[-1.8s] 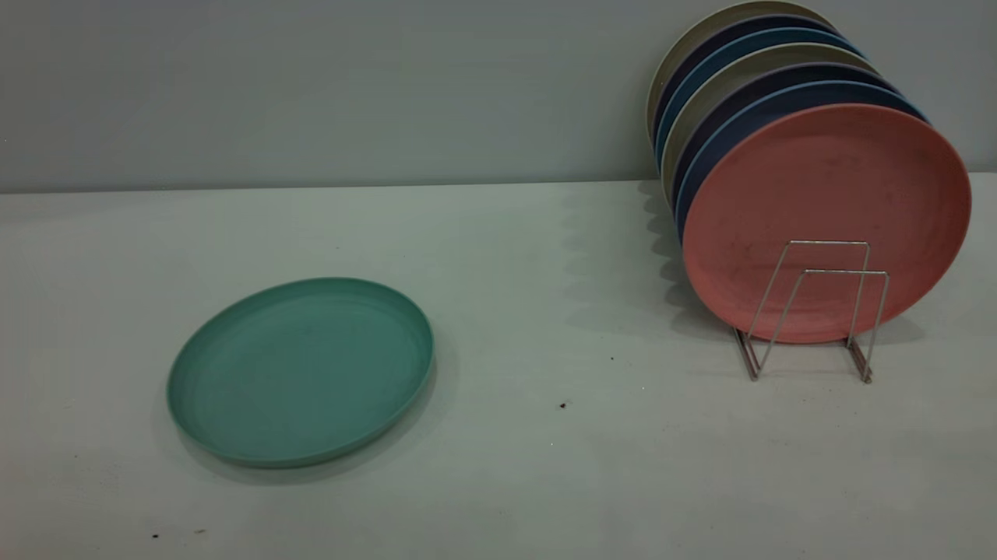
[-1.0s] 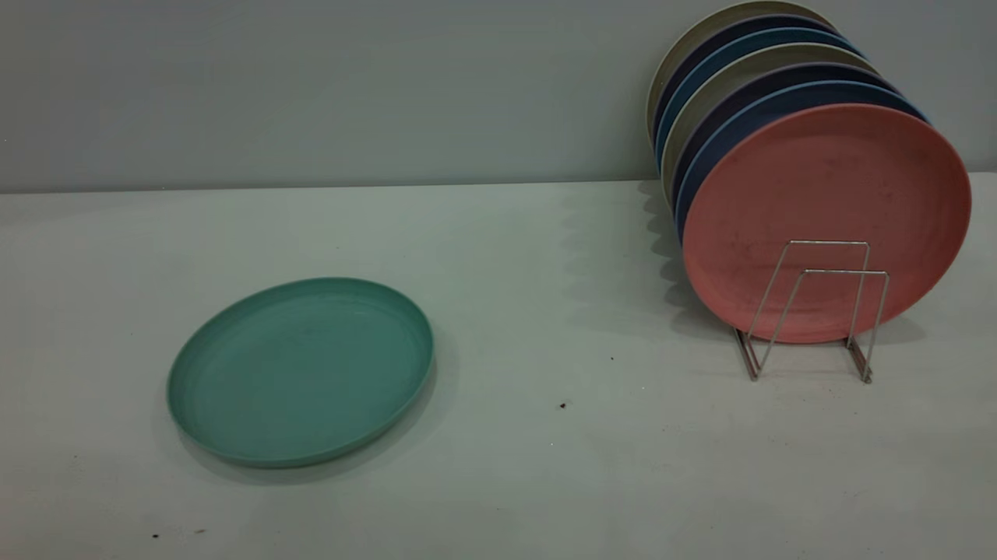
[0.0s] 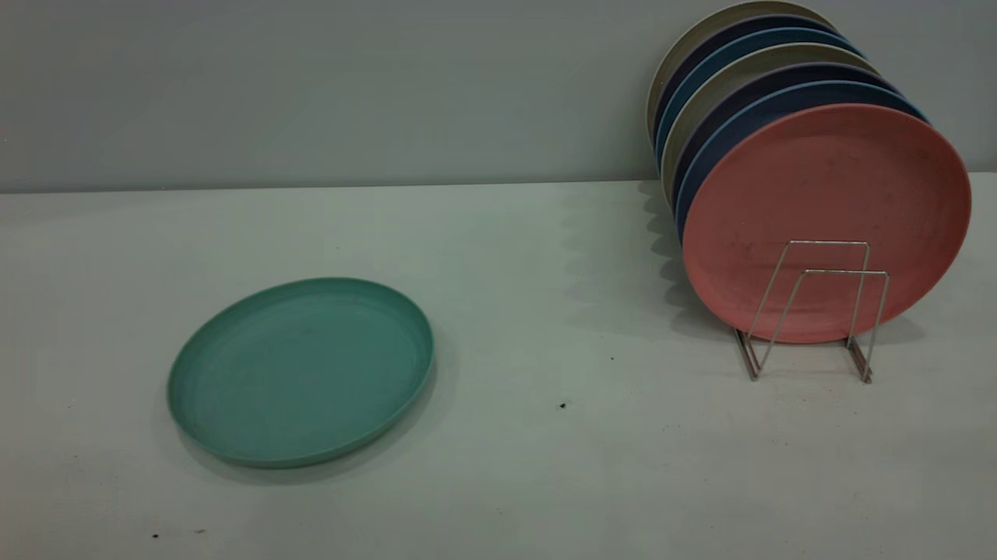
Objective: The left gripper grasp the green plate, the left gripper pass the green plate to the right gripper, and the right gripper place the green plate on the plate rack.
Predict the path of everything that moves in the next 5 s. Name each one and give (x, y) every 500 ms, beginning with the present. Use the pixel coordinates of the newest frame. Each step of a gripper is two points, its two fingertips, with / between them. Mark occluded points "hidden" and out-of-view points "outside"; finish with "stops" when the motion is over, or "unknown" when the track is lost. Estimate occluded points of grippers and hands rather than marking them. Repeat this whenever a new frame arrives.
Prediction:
green plate: (301, 372) (301, 372) (301, 372) (301, 372) (301, 372) (301, 372) (301, 372) (313, 350) (328, 322) (369, 300) (453, 291)
robot's left gripper: outside outside outside (23, 328)/(101, 302) (145, 328)/(204, 298) (121, 405)/(176, 372) (174, 425)/(219, 387) (199, 406)/(205, 401) (204, 393)/(205, 392) (237, 276)/(238, 276) (331, 275)/(333, 275)
robot's right gripper: outside outside outside outside outside outside outside outside outside (897, 187)/(934, 196) (767, 246)/(794, 256)

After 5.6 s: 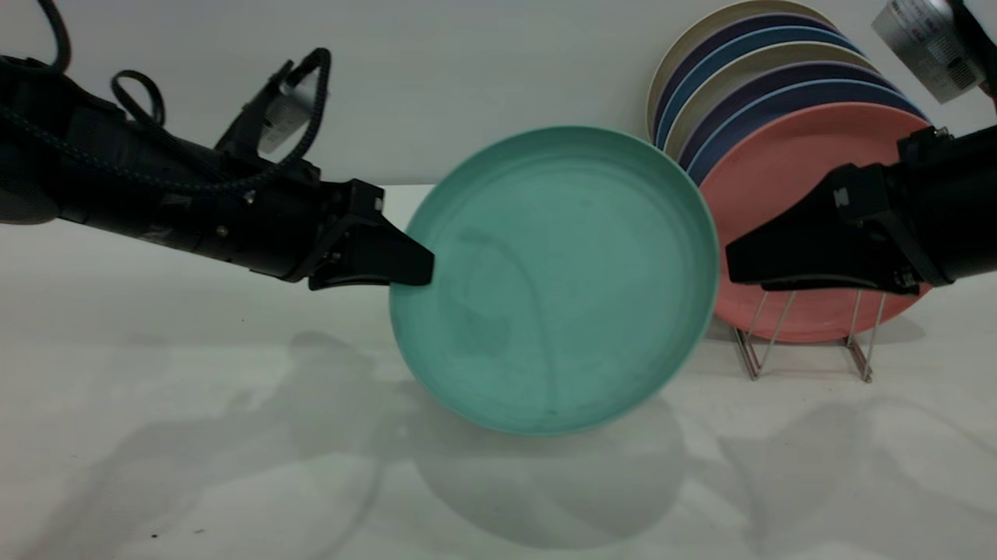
green plate: (555, 280) (602, 278) (626, 271) (639, 260) (646, 265) (648, 282) (642, 273) (648, 272) (736, 305) (885, 204) (925, 139)
robot's left gripper: (423, 267)/(424, 267) (458, 270)/(459, 270) (476, 261)/(477, 260) (489, 247)/(492, 245) (490, 237)/(495, 233) (488, 267)/(513, 247) (469, 325)/(496, 319) (317, 333)/(338, 330) (153, 303)/(203, 291) (142, 301)/(193, 291) (142, 300)/(193, 291)
robot's right gripper: (735, 264)/(760, 272) (733, 255)/(758, 263) (735, 255)/(754, 261) (740, 256)/(747, 259) (742, 255)/(748, 258) (746, 263)/(752, 266) (741, 257)/(747, 260) (742, 259)/(748, 261) (813, 265)/(818, 262) (957, 116)/(957, 107) (975, 33)/(972, 24)

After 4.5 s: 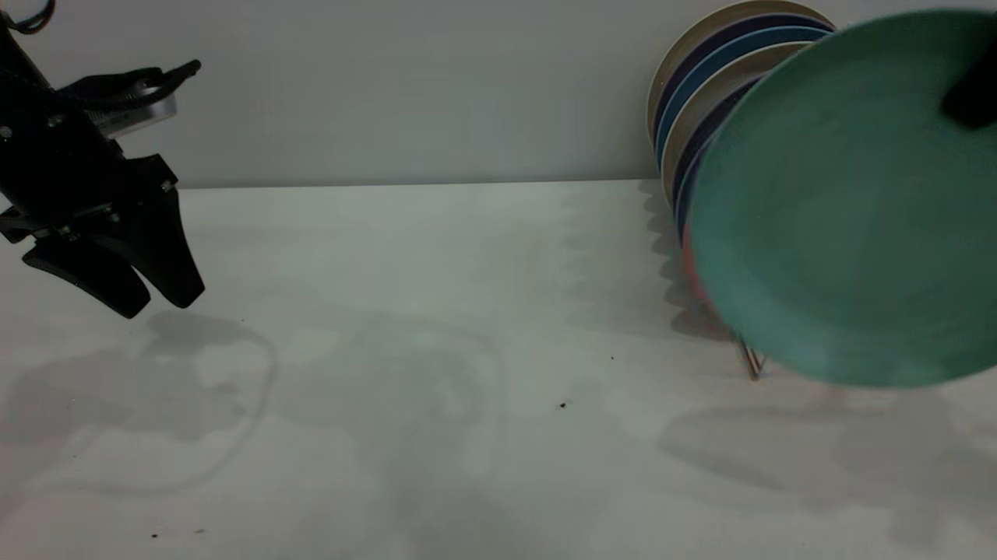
green plate: (891, 199) (924, 137) (897, 89) (879, 115) (872, 130) (861, 173) (846, 250) stops
robot's left gripper: (142, 301)/(193, 291) (142, 300)/(193, 291) (143, 297)/(194, 288) (143, 296)/(194, 287) (142, 296)/(194, 286) (142, 296)/(194, 286) (142, 295)/(195, 285) (82, 248)/(140, 243) outside outside outside
robot's right gripper: (961, 111)/(961, 102) (974, 31)/(971, 22) outside (913, 26)/(911, 17) (905, 58)/(904, 49) (908, 78)/(907, 56) (912, 108)/(915, 90) (953, 127)/(984, 125) outside outside outside

